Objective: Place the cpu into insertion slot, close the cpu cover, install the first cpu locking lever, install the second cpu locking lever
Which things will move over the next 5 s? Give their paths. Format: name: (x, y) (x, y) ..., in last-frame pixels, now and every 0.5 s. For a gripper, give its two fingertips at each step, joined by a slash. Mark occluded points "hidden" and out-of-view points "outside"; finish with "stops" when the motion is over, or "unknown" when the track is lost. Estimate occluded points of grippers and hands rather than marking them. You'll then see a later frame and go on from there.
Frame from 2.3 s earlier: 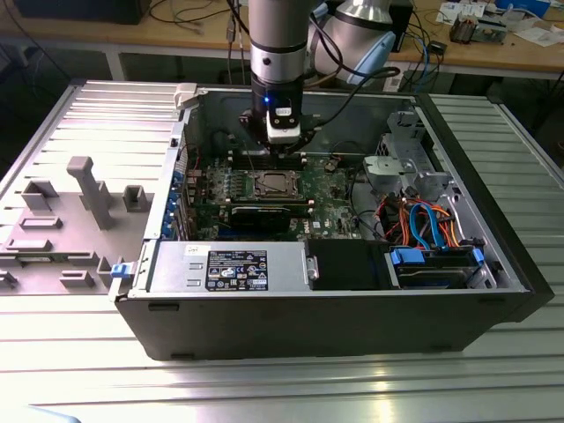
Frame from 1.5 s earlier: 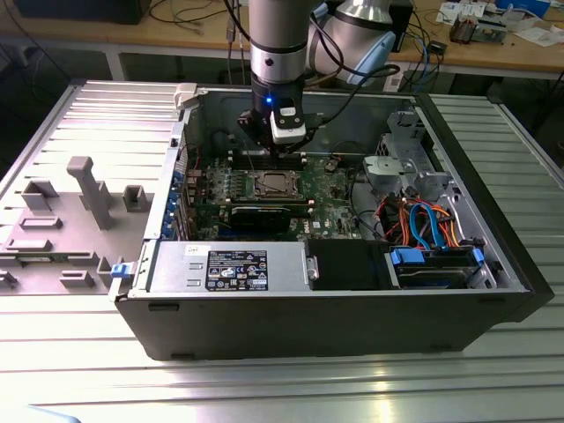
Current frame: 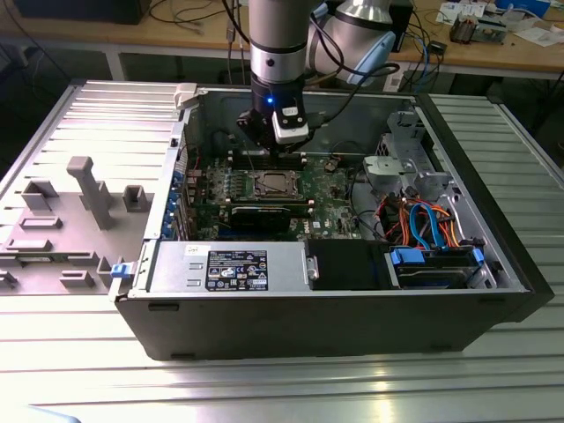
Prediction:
gripper: (275, 163)/(275, 163) (275, 163)/(274, 163) (274, 163)/(274, 163) (274, 163)/(273, 163) (273, 163)/(273, 163) (273, 163)/(273, 163) (273, 163)/(273, 163) (273, 163)/(273, 163) (270, 163)/(270, 163) (265, 163)/(265, 163) (261, 163)/(260, 163)

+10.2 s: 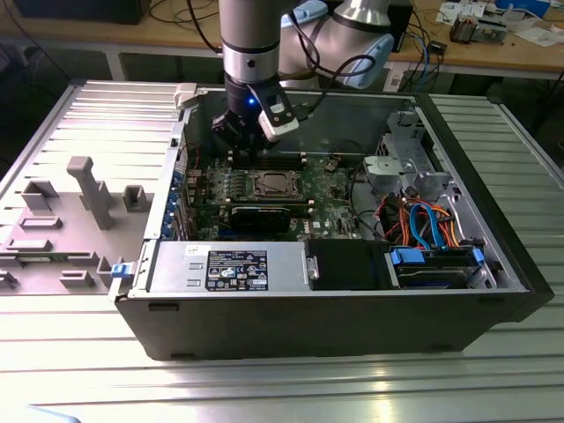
gripper: (253, 163)/(253, 163) (247, 163)/(247, 163) (244, 163)/(244, 163) (243, 163)/(243, 163) (243, 162)/(243, 162) (243, 162)/(243, 162) (243, 162)/(242, 162) (241, 162)/(241, 162) (240, 159)/(239, 159) (240, 157)/(240, 157) (240, 155)/(240, 155)

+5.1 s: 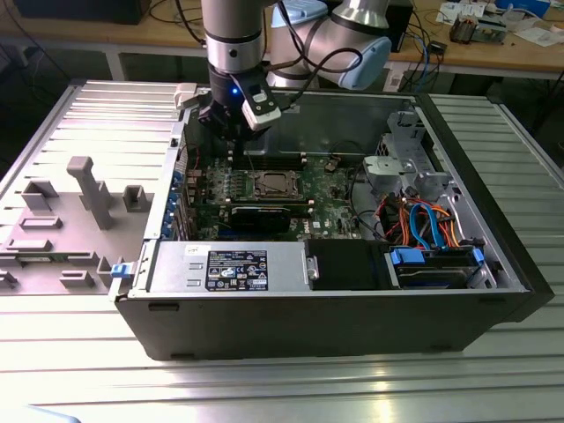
thin metal cpu locking lever: (248, 156) (248, 156) (248, 156) (248, 156) (251, 155) (255, 155) (260, 155) (267, 160) stops
gripper: (240, 154)/(239, 154) (238, 153)/(238, 153) (239, 151)/(238, 151) (239, 150)/(239, 150) (244, 149)/(244, 149) (249, 149)/(249, 149) (255, 150)/(254, 150) (257, 150)/(257, 150) stops

